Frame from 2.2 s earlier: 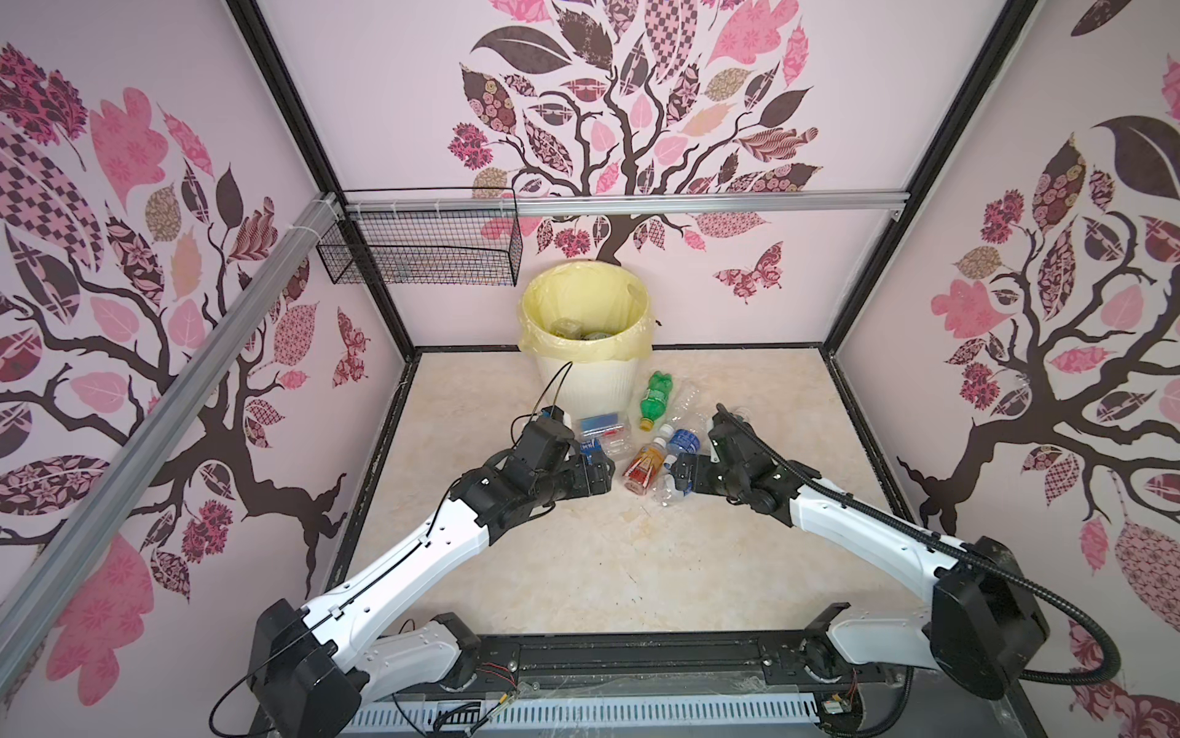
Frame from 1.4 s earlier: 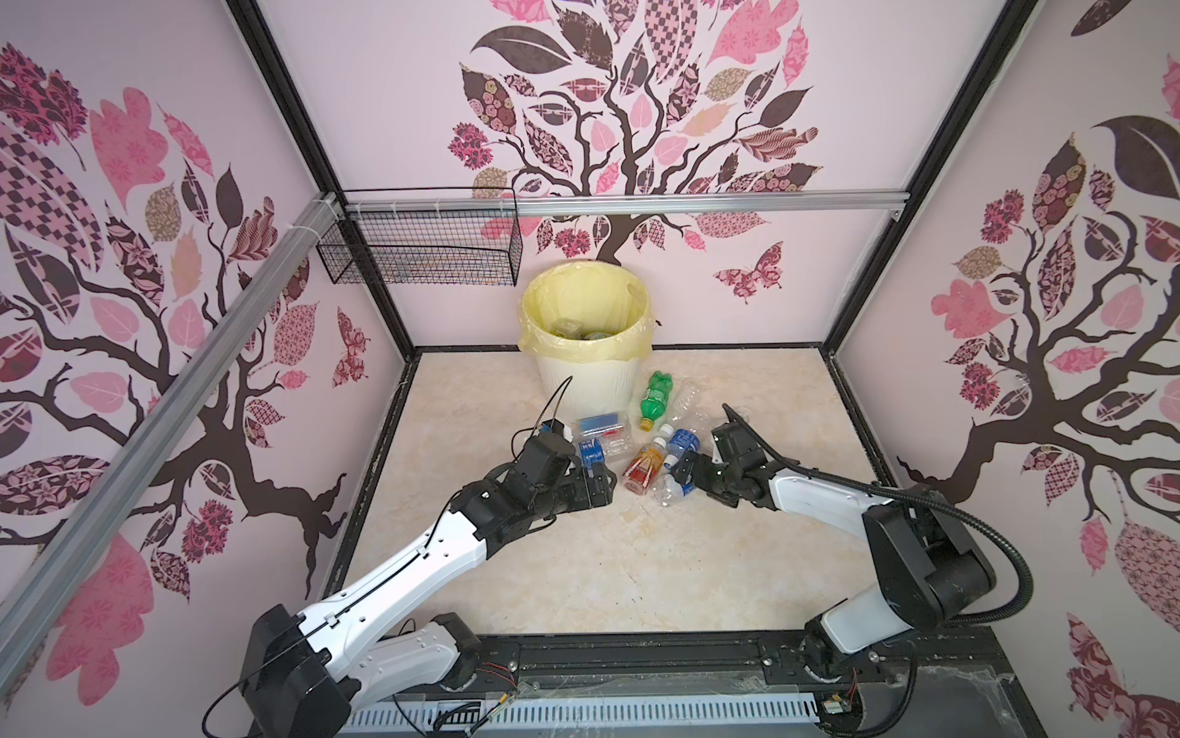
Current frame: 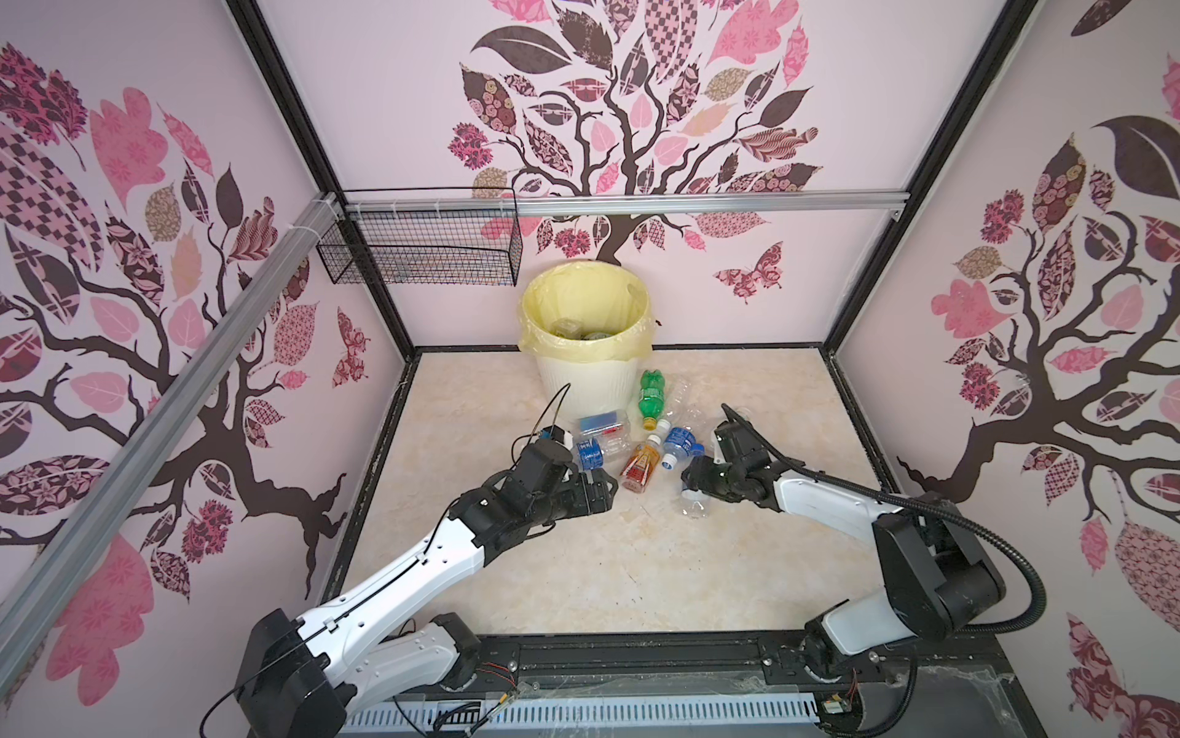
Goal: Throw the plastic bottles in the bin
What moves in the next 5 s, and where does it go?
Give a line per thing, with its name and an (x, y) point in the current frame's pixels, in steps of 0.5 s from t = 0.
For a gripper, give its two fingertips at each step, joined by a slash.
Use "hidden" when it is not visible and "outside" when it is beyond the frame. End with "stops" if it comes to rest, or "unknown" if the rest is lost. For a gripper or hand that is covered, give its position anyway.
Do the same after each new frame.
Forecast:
clear bottle with blue cap: (695, 489) (682, 439) (651, 432) (647, 430) (642, 428) (637, 428) (633, 430) (630, 431) (618, 403) (601, 354) (587, 284)
robot's left gripper: (575, 494)/(617, 486) (588, 493)/(629, 488) (610, 480)/(649, 478) (617, 479)/(654, 478) (623, 473)/(658, 473) (622, 460)/(658, 461) (628, 460)/(659, 460) (628, 460)/(654, 460) (614, 461)/(640, 462) (586, 414)/(618, 418) (581, 311)/(619, 319)
robot's right gripper: (683, 476)/(704, 484) (670, 434)/(689, 442) (635, 425)/(654, 433) (628, 424)/(646, 434) (626, 421)/(643, 431) (625, 425)/(641, 434) (621, 428)/(637, 437) (619, 427)/(639, 439) (618, 415)/(650, 428) (644, 375)/(680, 383) (654, 360)/(694, 364)

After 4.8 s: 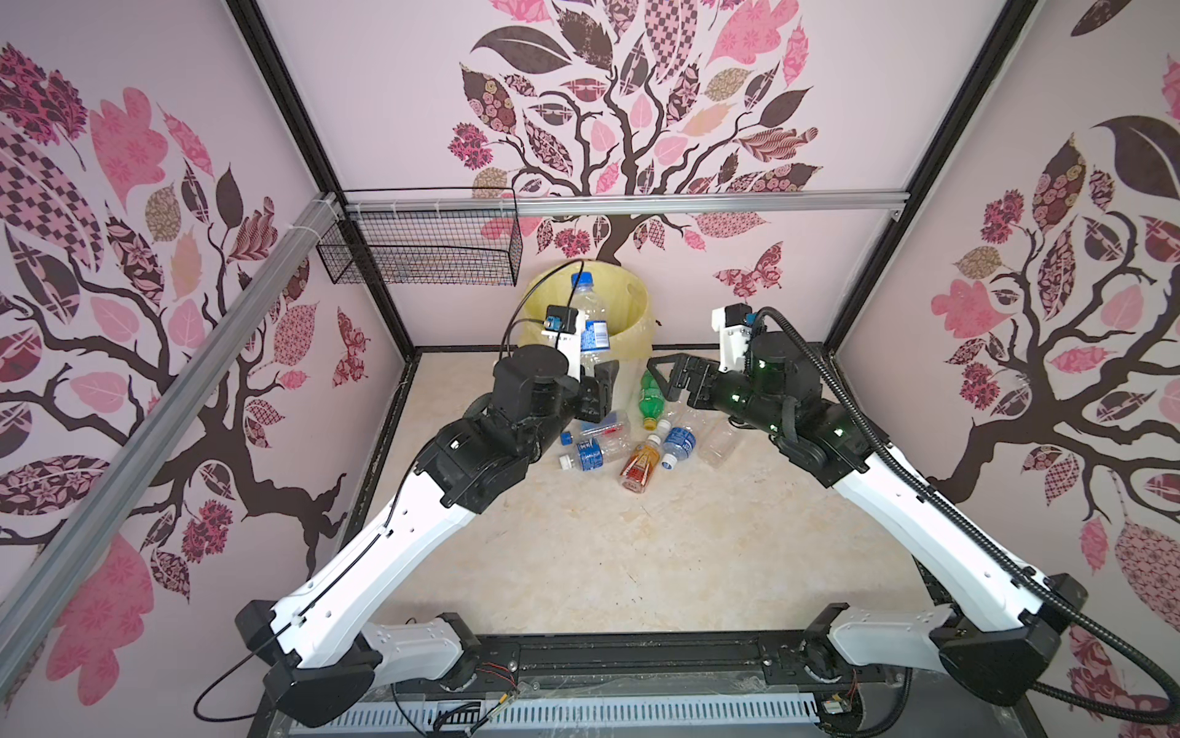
clear bottle with blue cap: (592, 328) (581, 232) hidden hidden hidden hidden hidden hidden hidden hidden hidden
robot's left gripper: (580, 358)/(615, 364) (573, 271)/(612, 277) (579, 299)/(628, 300) (564, 297)/(617, 295) (542, 326)/(597, 326) (569, 415)/(618, 420) (604, 454)/(650, 462) (614, 476)/(657, 485) (623, 472)/(659, 480) (629, 473)/(651, 478) (618, 479)/(641, 483)
robot's right gripper: (649, 362)/(687, 369) (672, 354)/(712, 359) (673, 362)/(713, 367) (674, 370)/(713, 376) (675, 388)/(715, 394) (682, 411)/(723, 417) (698, 430)/(740, 437) (697, 438)/(738, 446) (699, 442)/(739, 451) (701, 442)/(739, 453) (695, 448)/(730, 462)

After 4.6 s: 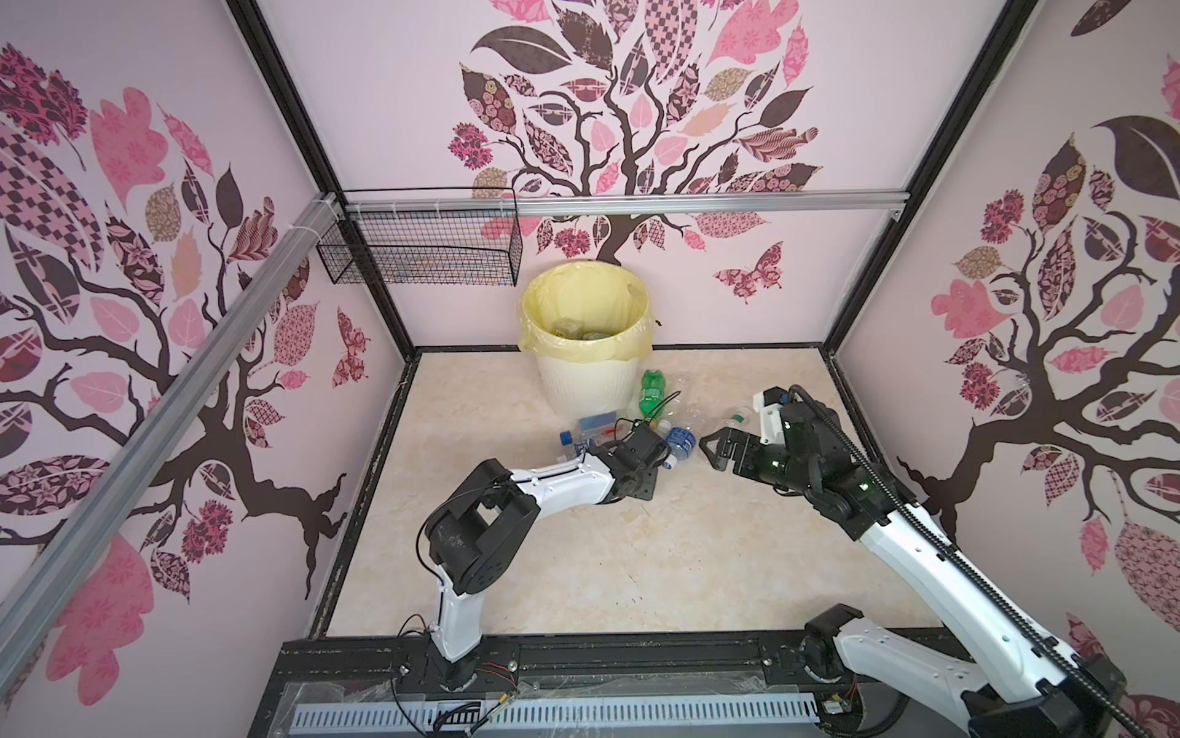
orange bottle with red label: hidden (638, 456) (639, 456) (643, 462) (643, 466) (643, 469) (644, 464) (651, 419) (671, 326) (699, 238) (585, 293)
robot's left gripper: (626, 476)/(648, 481) (618, 477)/(641, 481) (624, 475)/(647, 479) (629, 482)/(651, 486) (626, 487)/(649, 491) (628, 489)/(650, 493) (621, 489)/(651, 494) (599, 479)/(643, 489) (580, 387)/(633, 401) (560, 344)/(618, 360) (527, 369)/(585, 373)
robot's right gripper: (701, 442)/(739, 454) (690, 451)/(723, 465) (669, 443)/(692, 458) (647, 449)/(668, 462) (637, 452)/(655, 463) (635, 453)/(653, 464) (637, 455)/(653, 464) (642, 409)/(661, 414) (671, 306)/(695, 307) (690, 200)/(725, 201) (601, 246)/(644, 246)

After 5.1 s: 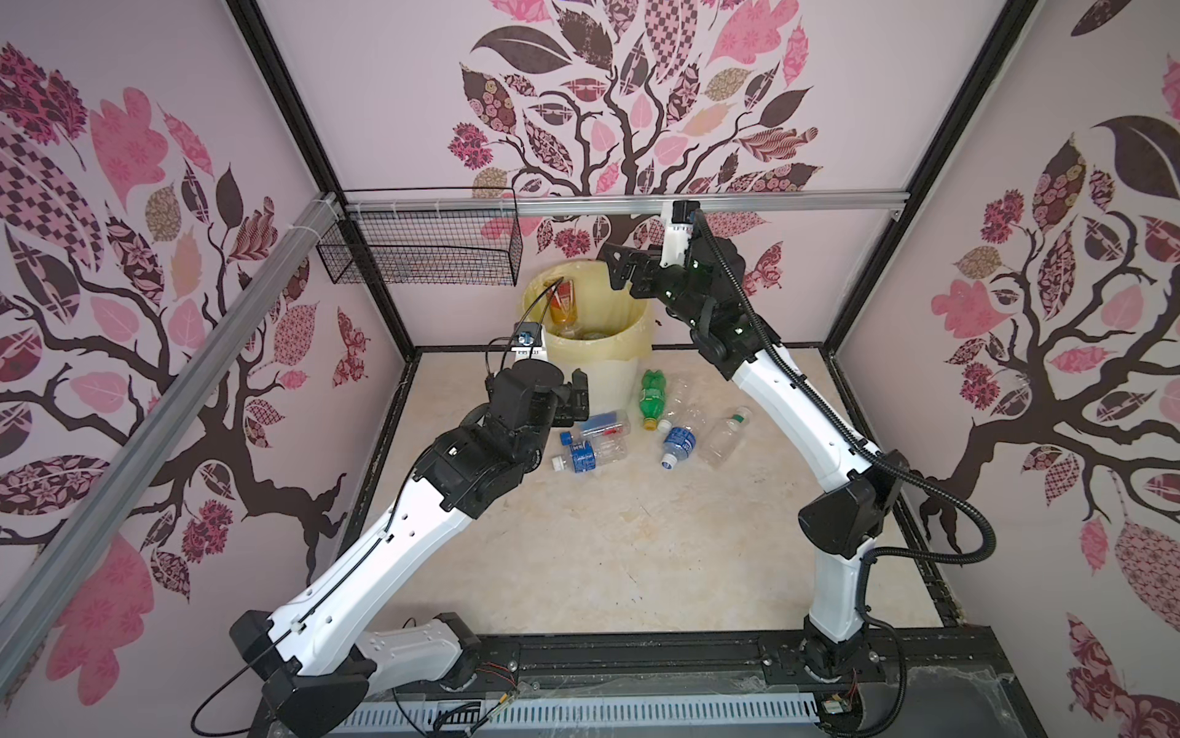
clear bottle with green band: (725, 439) (725, 439) (725, 439) (725, 439) (725, 439) (725, 439) (729, 437) (723, 435) (672, 431) (638, 435) (623, 439)
robot's left gripper: (521, 373)/(579, 373) (508, 378)/(567, 377) (521, 404)/(576, 407) (562, 431)/(612, 435) (579, 443)/(628, 449) (572, 450)/(620, 456) (569, 446)/(618, 450) (566, 455)/(615, 456) (559, 444)/(605, 432) (573, 445)/(612, 426) (585, 448)/(619, 429)
robot's right gripper: (603, 248)/(646, 248) (621, 305)/(663, 304) (674, 376)/(717, 378) (718, 416)/(758, 434) (711, 428)/(748, 450) (705, 442)/(739, 462) (712, 455)/(736, 468) (706, 447)/(730, 457) (662, 456)/(687, 454) (627, 472)/(650, 460) (614, 476)/(637, 464)

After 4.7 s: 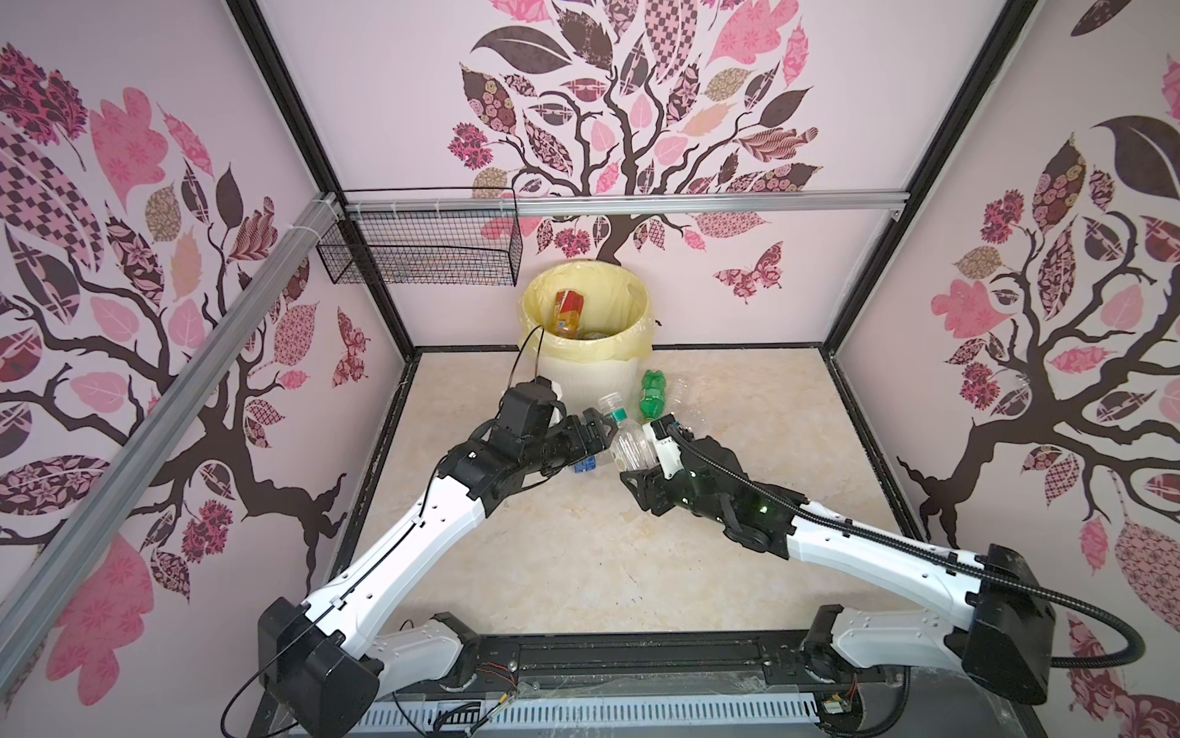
clear bottle with green band: (629, 439) (619, 439) (605, 410) (591, 380) (577, 351) (571, 267) (569, 250) (595, 309) (600, 320) stops
robot's left gripper: (579, 448)/(617, 428) (589, 447)/(620, 430) (596, 446)/(617, 435) (566, 439)/(584, 426) (561, 352)/(582, 338) (547, 262)/(570, 248) (548, 252)/(570, 237) (552, 279)/(588, 251) (561, 304)/(603, 282) (542, 407)/(585, 394) (544, 451)/(587, 446)
robot's right gripper: (621, 476)/(644, 464) (611, 477)/(633, 465) (604, 481)/(625, 469) (599, 476)/(636, 455) (620, 374)/(666, 355) (613, 336)/(665, 314) (619, 309)/(674, 292) (621, 324)/(675, 311) (629, 336)/(681, 329) (644, 388)/(693, 387) (641, 425)/(687, 428)

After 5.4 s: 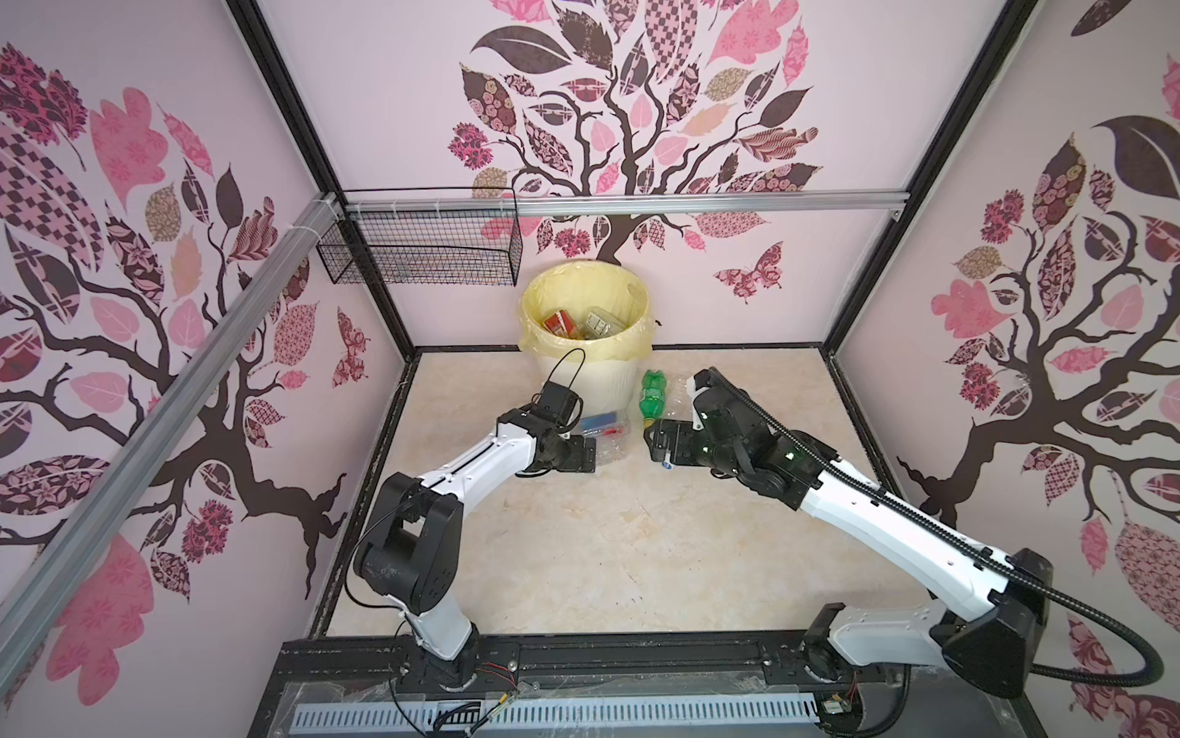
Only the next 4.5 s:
blue-label bottle with white cap: (590, 456) (590, 456) (602, 458) (614, 459) (617, 458) (619, 456) (624, 454) (622, 447) (613, 443) (607, 446)
robot's left gripper: (551, 461)/(593, 461) (562, 451)/(602, 454) (578, 460)/(613, 467) (592, 470)/(618, 476) (592, 468)/(624, 476) (601, 465)/(625, 472) (607, 472)/(627, 477) (605, 469)/(626, 470) (592, 470)/(614, 470) (588, 476)/(610, 475)
robot's right gripper: (645, 433)/(690, 437) (649, 430)/(695, 434) (658, 423)/(702, 429) (666, 425)/(708, 434) (672, 429)/(713, 440) (665, 436)/(704, 447) (665, 435)/(704, 446) (655, 432)/(690, 447) (620, 424)/(651, 440) (599, 424)/(623, 437)

